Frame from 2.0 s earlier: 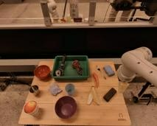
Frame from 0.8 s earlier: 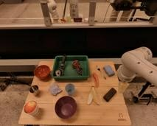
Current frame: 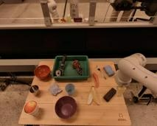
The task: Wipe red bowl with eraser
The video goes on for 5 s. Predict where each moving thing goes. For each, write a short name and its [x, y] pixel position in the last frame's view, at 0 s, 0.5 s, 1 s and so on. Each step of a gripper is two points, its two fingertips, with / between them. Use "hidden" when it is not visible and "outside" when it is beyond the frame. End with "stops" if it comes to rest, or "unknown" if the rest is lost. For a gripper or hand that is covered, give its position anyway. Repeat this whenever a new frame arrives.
robot's right gripper: [118, 95]/[113, 77] [117, 97]/[111, 80] [116, 98]/[110, 82] [116, 98]/[109, 82] [116, 98]/[109, 83] [117, 98]/[109, 83] [117, 98]/[109, 84] [117, 99]/[108, 85] [118, 99]/[108, 85] stops

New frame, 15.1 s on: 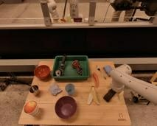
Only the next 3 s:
black rectangular eraser: [110, 95] [110, 95] [110, 95] [110, 95] [109, 93] [107, 91] [105, 89]
robot's right gripper: [120, 98]/[107, 87] [120, 98]/[107, 87] [118, 97]/[108, 88] [114, 93]/[112, 91] [113, 89]/[112, 88] [110, 86]/[109, 86] [107, 84]/[106, 83]

